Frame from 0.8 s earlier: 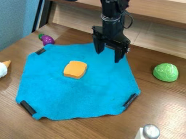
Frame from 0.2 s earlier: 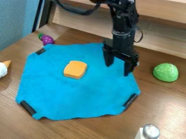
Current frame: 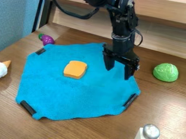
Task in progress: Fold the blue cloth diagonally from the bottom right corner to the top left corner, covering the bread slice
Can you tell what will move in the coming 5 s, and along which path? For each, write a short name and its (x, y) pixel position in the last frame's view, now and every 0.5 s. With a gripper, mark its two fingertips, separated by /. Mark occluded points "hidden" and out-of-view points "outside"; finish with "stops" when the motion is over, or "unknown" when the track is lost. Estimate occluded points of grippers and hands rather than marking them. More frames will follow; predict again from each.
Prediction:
blue cloth: (78, 82) (78, 82) (78, 82) (78, 82) (78, 82) (79, 83) (78, 82) (71, 80) (68, 78) (66, 76) (65, 76)
toy bread slice: (75, 70) (75, 70) (75, 70) (75, 70) (75, 70) (78, 70) (81, 71) (81, 71) hidden hidden hidden
black robot gripper: (109, 70)/(126, 80) (116, 83)/(135, 94) (123, 92)/(142, 106) (125, 97)/(144, 112) (127, 99)/(135, 105) (129, 96)/(133, 98) (125, 78)/(129, 80) (88, 62)/(91, 63) (70, 57)/(73, 58) (59, 55)/(64, 55) (54, 55)/(60, 55)

